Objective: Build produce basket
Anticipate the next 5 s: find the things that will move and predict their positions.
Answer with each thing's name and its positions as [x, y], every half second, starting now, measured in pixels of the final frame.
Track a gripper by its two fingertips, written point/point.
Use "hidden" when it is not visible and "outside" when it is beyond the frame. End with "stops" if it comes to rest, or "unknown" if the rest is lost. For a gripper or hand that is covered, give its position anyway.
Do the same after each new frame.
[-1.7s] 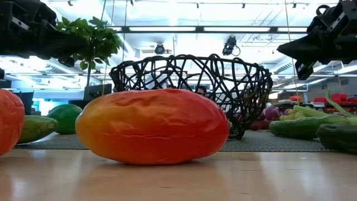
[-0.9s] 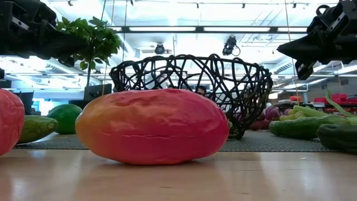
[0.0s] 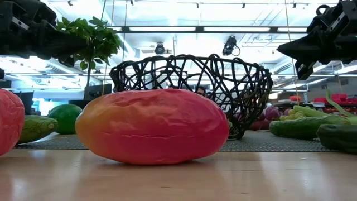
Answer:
robot's left gripper: [89, 44]/[88, 43] [95, 11]/[93, 9] outside outside outside [128, 6]/outside [113, 27]/[122, 7] [118, 25]/[128, 4] [109, 34]/[122, 16] stops
robot's right gripper: [278, 49]/[277, 50] [278, 49]/[277, 50] [278, 49]/[277, 50] [275, 46]/[275, 47] [263, 18]/[263, 19] [233, 24]/[233, 25] [209, 1]/[209, 2] [207, 16]/[209, 21] [264, 46]/[279, 58] [302, 56]/[322, 67] [308, 93]/[334, 104]

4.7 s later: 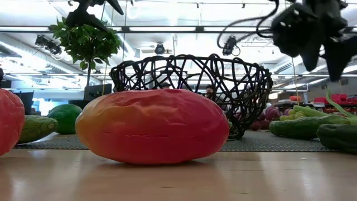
green cucumber: [310, 127] [310, 127] [310, 127] [303, 128] [312, 113] [294, 90] [256, 64] [229, 62] [219, 94] [212, 119] [212, 119]
robot's left gripper: [110, 33]/[123, 15] [110, 33]/[123, 15] [108, 35]/[121, 18] [107, 36]/[120, 19] [106, 36]/[119, 20] [112, 32]/[125, 14] [107, 35]/[120, 17] [66, 51]/[82, 41] [66, 60]/[83, 54] [65, 74]/[83, 73] [43, 99]/[66, 97]
robot's right gripper: [313, 72]/[336, 81] [305, 107]/[330, 116] [299, 117]/[320, 126] [302, 127]/[321, 136] [318, 125]/[329, 131] [309, 66]/[320, 71] [236, 30]/[244, 41] [227, 48]/[238, 60] [219, 43]/[236, 63] [224, 35]/[238, 55] [236, 39]/[248, 57]

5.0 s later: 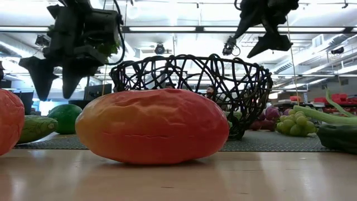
green lime: [65, 119] [68, 118] [73, 119] [77, 119] [101, 91] [129, 57] [154, 31] [159, 39] hidden [223, 116] [223, 116]
robot's left gripper: [43, 99]/[66, 97] [54, 112]/[78, 110] [59, 120]/[83, 118] [67, 120]/[85, 118] [83, 104]/[100, 97] [117, 54]/[130, 40] [153, 41]/[162, 22] [151, 50]/[161, 30] [153, 53]/[162, 24] [149, 42]/[166, 8] outside
robot's right gripper: [236, 39]/[248, 57] [238, 39]/[250, 57] [239, 40]/[253, 58] [239, 40]/[254, 58] [242, 37]/[256, 57] [248, 31]/[262, 52] [253, 28]/[265, 49] [253, 33]/[268, 52] [252, 25]/[270, 46] [320, 4]/[356, 25] [346, 60]/outside

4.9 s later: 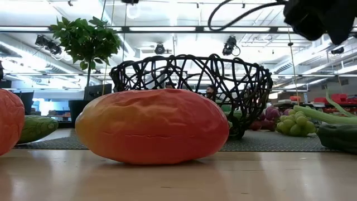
dark green pepper: [344, 138] [344, 138] [347, 138] [349, 135] [352, 131] [355, 136] [355, 136] hidden hidden [338, 43] [237, 17]
robot's right gripper: [342, 45]/outside [352, 114]/outside [353, 130]/outside outside [284, 18]/[294, 29] [343, 17]/outside outside outside outside outside [225, 19]/[231, 27]

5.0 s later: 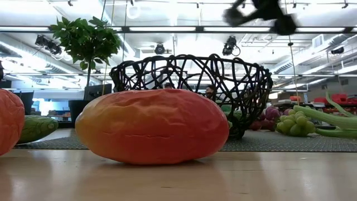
dark green pepper: [237, 17] [211, 67] hidden hidden hidden hidden hidden hidden hidden hidden hidden
robot's right gripper: [225, 19]/[231, 27] [203, 43]/[211, 53] [217, 36]/[237, 57] [313, 30]/outside outside outside outside outside outside outside outside

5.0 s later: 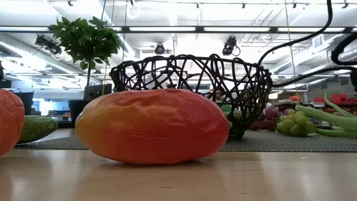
reddish sweet potato: hidden hidden hidden hidden [225, 81] [213, 101] hidden hidden hidden hidden hidden
bunch of green grapes: [296, 123] [296, 123] [296, 123] [296, 123] [296, 123] [296, 123] [296, 123] [295, 123] [291, 122] [288, 122] [286, 121]
robot's right gripper: outside outside outside [229, 45]/[235, 51] [220, 60]/[235, 73] [255, 78]/[280, 87] [277, 95]/[304, 98] [287, 114]/[316, 117] [282, 124]/[309, 131] [277, 126]/[295, 132] [264, 106]/[269, 109]

